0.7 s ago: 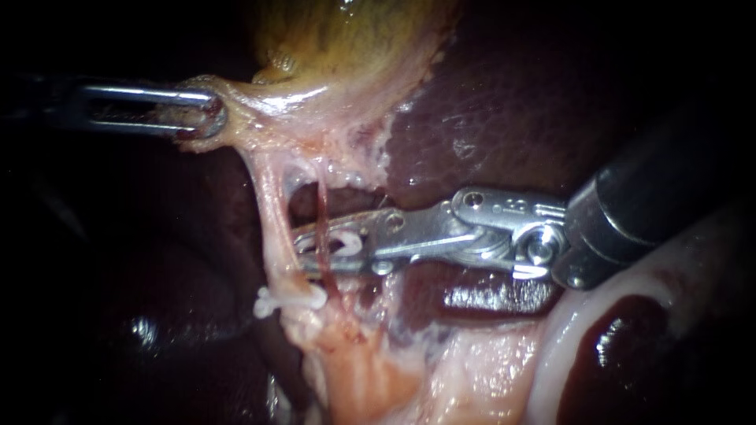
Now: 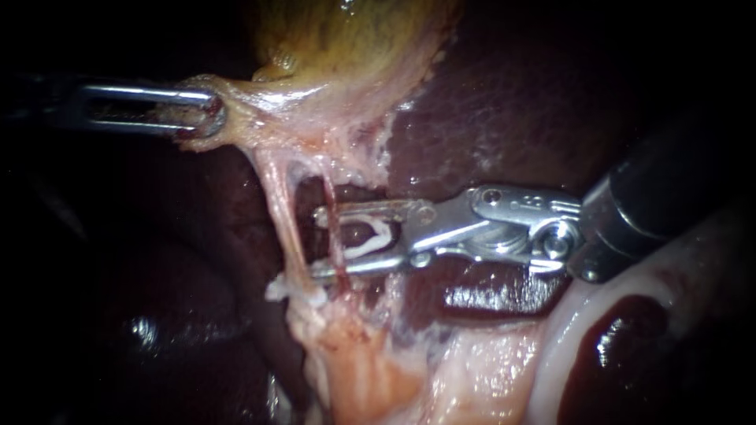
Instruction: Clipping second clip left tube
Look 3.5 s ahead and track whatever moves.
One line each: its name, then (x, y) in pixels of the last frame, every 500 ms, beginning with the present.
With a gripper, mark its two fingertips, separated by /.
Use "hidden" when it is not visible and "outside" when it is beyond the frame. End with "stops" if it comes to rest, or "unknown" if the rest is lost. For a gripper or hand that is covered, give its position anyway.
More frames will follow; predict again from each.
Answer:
white surgical clip: (358, 240) (364, 250) (370, 260) (365, 266) (334, 268) (302, 277) (294, 292) (288, 301)
right gripper: (315, 216)/(311, 273) (320, 226)/(318, 287) (324, 235)/(325, 301) (320, 242)/(320, 309) (292, 246)/(288, 312) (263, 261)/(258, 318) (249, 284)/(249, 324) (241, 297)/(243, 327)

